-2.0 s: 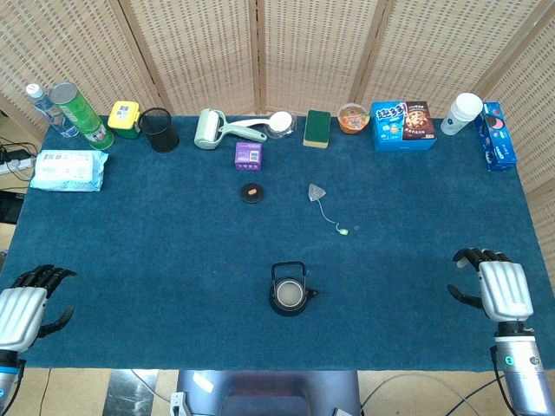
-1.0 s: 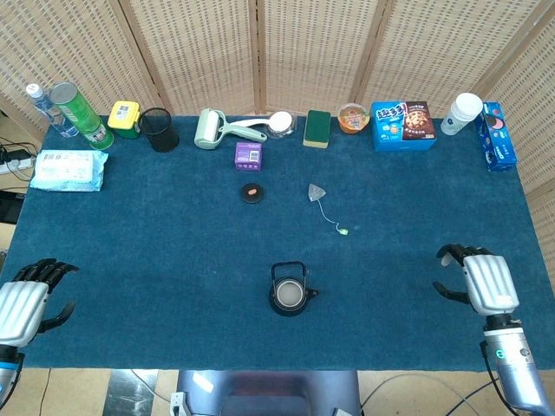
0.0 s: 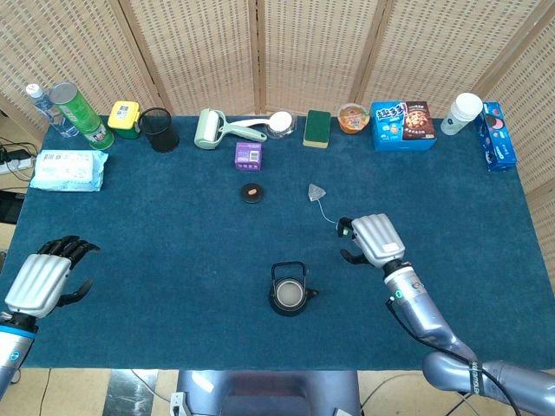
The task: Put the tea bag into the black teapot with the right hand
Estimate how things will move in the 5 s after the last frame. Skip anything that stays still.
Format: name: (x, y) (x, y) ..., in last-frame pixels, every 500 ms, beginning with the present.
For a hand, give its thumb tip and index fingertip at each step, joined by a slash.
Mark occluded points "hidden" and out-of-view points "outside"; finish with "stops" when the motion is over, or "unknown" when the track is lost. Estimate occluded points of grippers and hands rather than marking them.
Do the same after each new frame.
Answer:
left robot hand: (91, 281)/(99, 249) (108, 271)/(117, 240) (122, 265)/(132, 234) (125, 262)/(134, 230) (122, 260)/(131, 229) (121, 261)/(130, 230) (120, 261)/(128, 231) (119, 261)/(127, 230) (117, 261)/(125, 230) stops
right robot hand: (342, 250)/(339, 234) (336, 234)/(332, 224) (339, 228)/(337, 221) (337, 231)/(335, 224) (338, 232)/(337, 225) (341, 232)/(339, 227) stops

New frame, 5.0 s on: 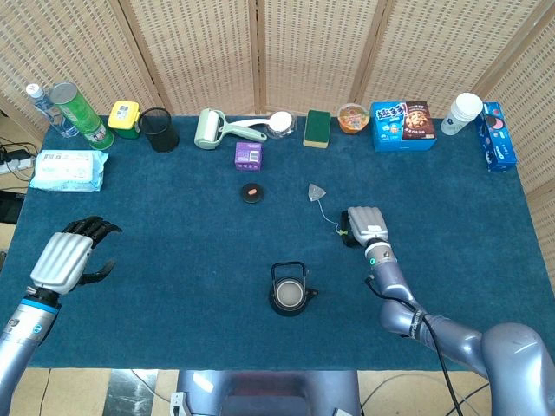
pyramid tea bag: (317, 194) (317, 194) (317, 194) (317, 194) (318, 197) (318, 214) (315, 252) (315, 247) (293, 265) (291, 283) (283, 307)
left robot hand: (114, 261)/(121, 231) (114, 261)/(122, 231) (114, 261)/(122, 231) (114, 261)/(121, 230) (112, 260)/(120, 229) (108, 262)/(115, 230) (103, 266)/(109, 232) (99, 271)/(106, 238) (97, 272)/(104, 239) (96, 272)/(101, 239) (94, 272)/(99, 240)
right robot hand: (342, 235)/(341, 230) (343, 234)/(342, 230) (343, 233)/(343, 229) (343, 231)/(342, 227) (339, 232)/(338, 227) (331, 238)/(331, 234) (330, 237)/(330, 233) (325, 242)/(326, 238) (308, 256)/(309, 252) (299, 270)/(300, 266) (294, 283)/(296, 279)

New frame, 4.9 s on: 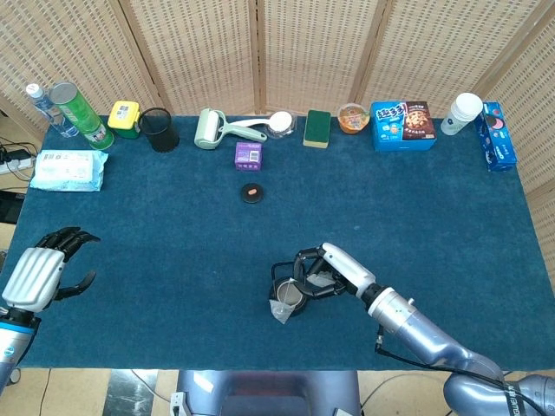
pyramid tea bag: (282, 310) (288, 294) stops
left robot hand: (95, 272)/(100, 239) (91, 273)/(96, 241) (90, 274)/(96, 241) (92, 275)/(98, 242) (97, 274)/(104, 241) (97, 271)/(104, 239) (91, 269)/(97, 235) (83, 269)/(88, 236) (77, 272)/(82, 239) stops
right robot hand: (294, 283)/(296, 278) (293, 287)/(295, 283) (295, 291)/(296, 287) (312, 288)/(313, 284) (333, 288)/(331, 283) (343, 286)/(326, 258) (340, 288)/(311, 272) (326, 304)/(296, 290) (318, 302)/(291, 291) (317, 305)/(290, 295) (309, 304)/(288, 293)

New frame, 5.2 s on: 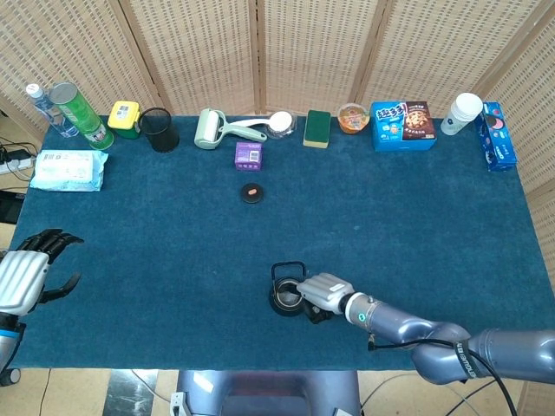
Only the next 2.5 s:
left robot hand: (79, 274)/(84, 241) (88, 272)/(94, 239) (93, 277)/(99, 244) (85, 286)/(89, 254) (71, 299)/(72, 267) (68, 316)/(70, 284)
right robot hand: (305, 303)/(287, 291) (326, 295)/(306, 275) (348, 276)/(326, 248) (387, 240)/(376, 213) (418, 254)/(413, 224) (433, 276)/(430, 249)

